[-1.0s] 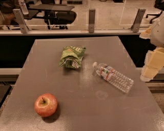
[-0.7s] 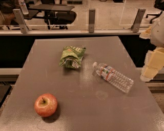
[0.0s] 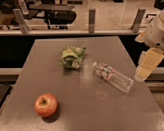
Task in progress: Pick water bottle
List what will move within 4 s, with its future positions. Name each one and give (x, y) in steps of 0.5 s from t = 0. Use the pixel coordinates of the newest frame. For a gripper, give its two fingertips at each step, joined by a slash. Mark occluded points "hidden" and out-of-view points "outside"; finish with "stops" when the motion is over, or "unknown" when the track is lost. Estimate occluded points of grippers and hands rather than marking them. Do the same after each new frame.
clear plastic water bottle: (114, 78) (114, 78) (114, 78) (114, 78) (114, 78) (113, 78) (111, 77) (110, 67) (110, 58)
robot gripper: (139, 79)/(137, 40) (129, 84)/(131, 45) (119, 89)/(125, 51) (111, 92)/(121, 55) (110, 92)/(120, 57) (110, 87)/(116, 70) (111, 84)/(115, 71) (111, 76)/(115, 61) (112, 68)/(116, 52)

